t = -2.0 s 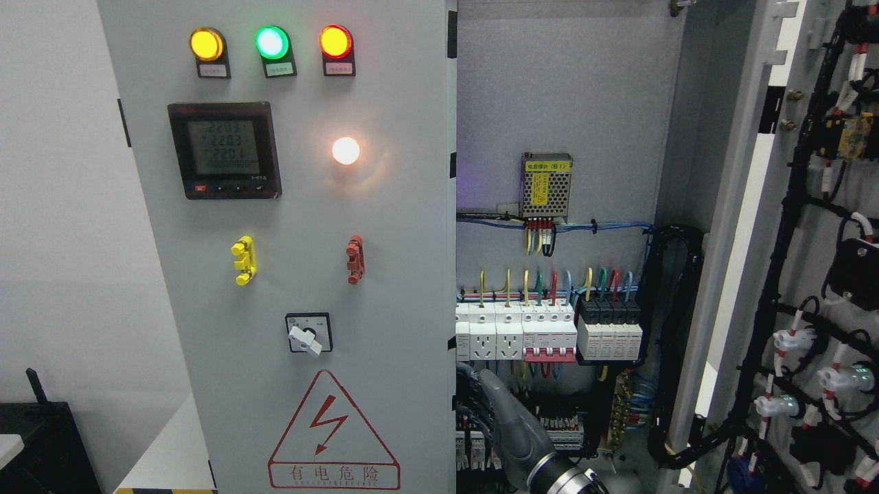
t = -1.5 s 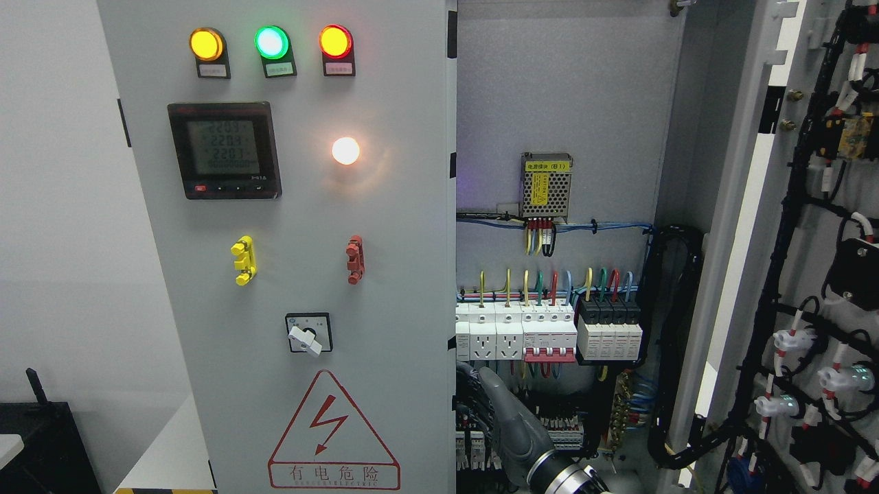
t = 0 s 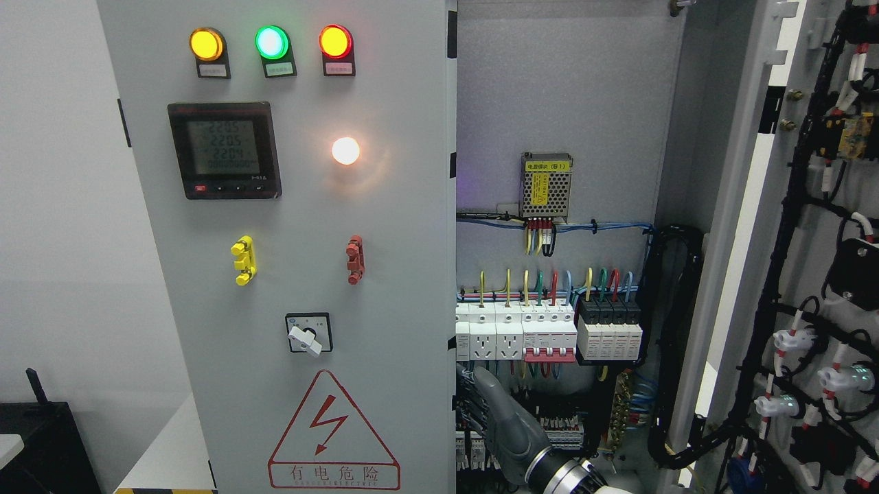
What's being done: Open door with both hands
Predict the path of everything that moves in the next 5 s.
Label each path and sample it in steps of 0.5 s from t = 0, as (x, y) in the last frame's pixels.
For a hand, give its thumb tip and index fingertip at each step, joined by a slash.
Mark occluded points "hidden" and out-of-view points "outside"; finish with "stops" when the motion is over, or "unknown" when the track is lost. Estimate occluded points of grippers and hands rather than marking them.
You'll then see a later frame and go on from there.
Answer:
right hand: (478, 369)/(442, 366) (477, 369)/(441, 367) (477, 369)/(439, 368) (477, 365)/(439, 368) (473, 371)/(438, 375) (469, 377)/(437, 382) (466, 381)/(436, 389) (460, 386)/(433, 396) (453, 397)/(427, 407) (448, 406)/(420, 419) (439, 422)/(409, 435)

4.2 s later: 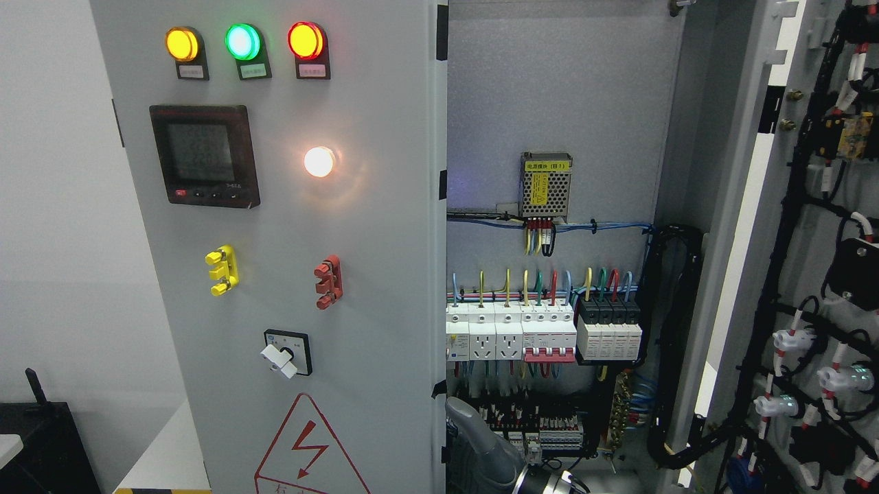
grey cabinet door with indicator lights and meter: (295, 243) (290, 243) (282, 243) (273, 244) (256, 244) (230, 244) (194, 244) (157, 245) (121, 246) (89, 249) (83, 257)
right hand: (450, 401)/(424, 412) (446, 410)/(418, 424) (434, 431)/(404, 443) (418, 455)/(387, 466) (401, 476)/(365, 490) outside outside outside outside outside outside

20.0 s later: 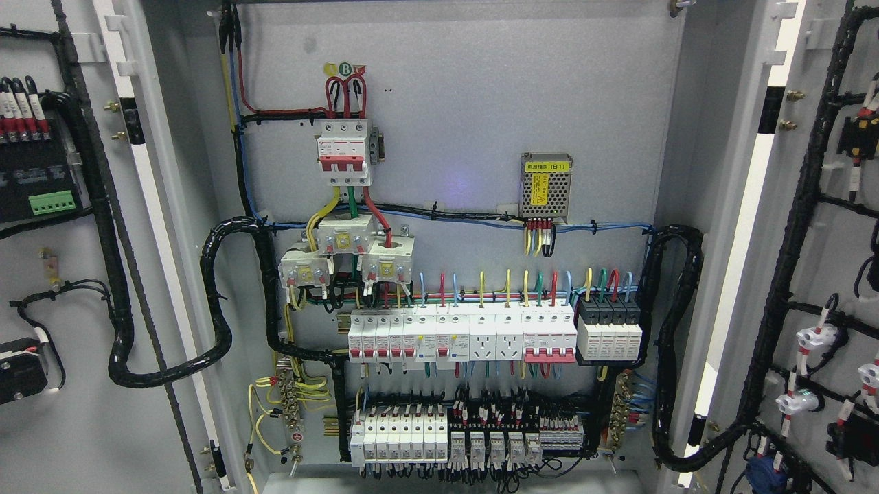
left hand: outside (37, 431)/(32, 413) (112, 479)/(108, 461) outside outside outside outside outside outside outside outside

